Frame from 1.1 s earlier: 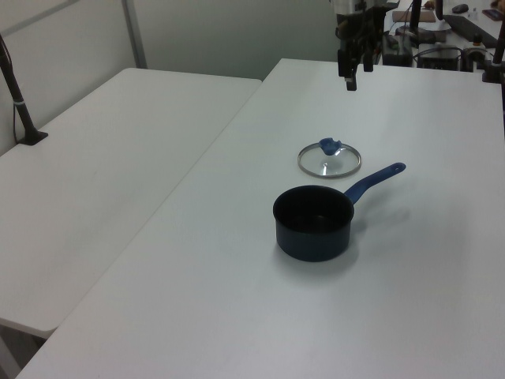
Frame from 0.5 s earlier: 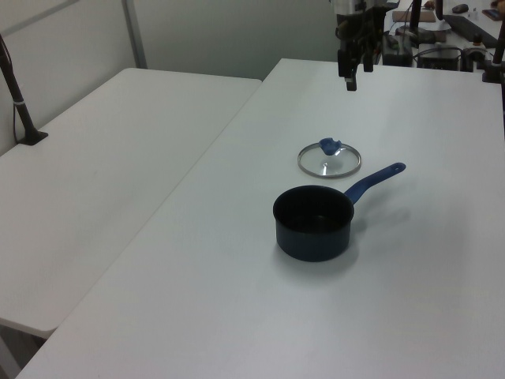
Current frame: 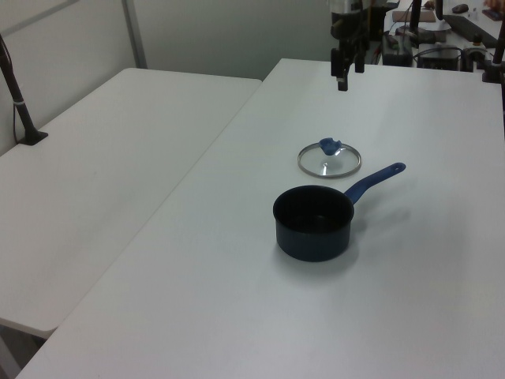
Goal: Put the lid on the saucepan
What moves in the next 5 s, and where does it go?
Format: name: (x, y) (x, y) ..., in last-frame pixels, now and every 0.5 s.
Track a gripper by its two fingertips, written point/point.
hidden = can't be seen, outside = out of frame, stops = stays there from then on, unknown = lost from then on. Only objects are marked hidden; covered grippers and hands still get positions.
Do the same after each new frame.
glass lid with blue knob: (330, 159) (330, 159) (330, 159) (330, 159) (330, 158) (331, 158) (331, 158) (325, 151) (314, 146) (310, 175) (312, 195)
gripper: (359, 74)/(344, 91) (344, 97)/(332, 114) (346, 101)/(336, 118) (343, 118)/(332, 134) (341, 133)/(329, 149) (337, 139)/(324, 153) (335, 143)/(325, 153) (335, 112)/(324, 121) (322, 117)/(311, 127) (314, 156)/(304, 169) (315, 175)/(306, 191)

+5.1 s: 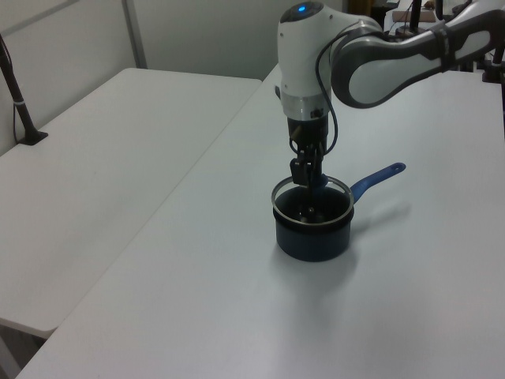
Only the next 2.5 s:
gripper: (316, 178)/(307, 194) (318, 187)/(309, 205) (320, 180)/(306, 206) (322, 156)/(304, 179) (347, 106)/(332, 125) (362, 75)/(347, 91)

